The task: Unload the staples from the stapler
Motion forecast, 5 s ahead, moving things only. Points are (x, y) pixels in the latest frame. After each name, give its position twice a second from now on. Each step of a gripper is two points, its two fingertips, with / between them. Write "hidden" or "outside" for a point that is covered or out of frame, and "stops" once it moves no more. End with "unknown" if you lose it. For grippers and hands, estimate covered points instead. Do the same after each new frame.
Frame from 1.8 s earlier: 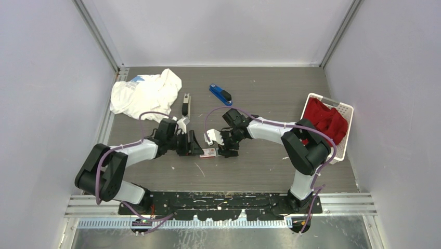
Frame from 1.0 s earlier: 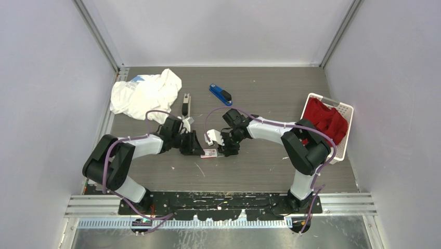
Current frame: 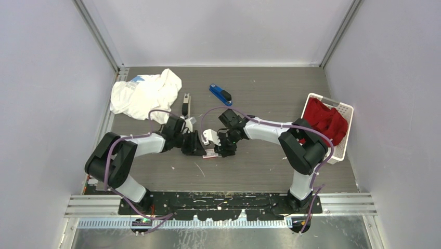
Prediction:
robot's left gripper: (203, 155)/(206, 154) (204, 155)/(207, 154) (204, 155)/(208, 154) (196, 157)/(203, 156) (190, 150)/(198, 151) (188, 153)/(198, 154) (191, 157)/(199, 157) (195, 155)/(202, 154) (198, 154)/(203, 153) (202, 154)/(205, 153) (205, 155)/(208, 154)
robot's right gripper: (223, 156)/(221, 149) (222, 157)/(220, 149) (222, 157)/(220, 148) (226, 155)/(224, 142) (228, 153)/(227, 140) (228, 149)/(231, 141) (228, 145)/(231, 142) (227, 151)/(228, 150) (225, 152)/(226, 151) stops

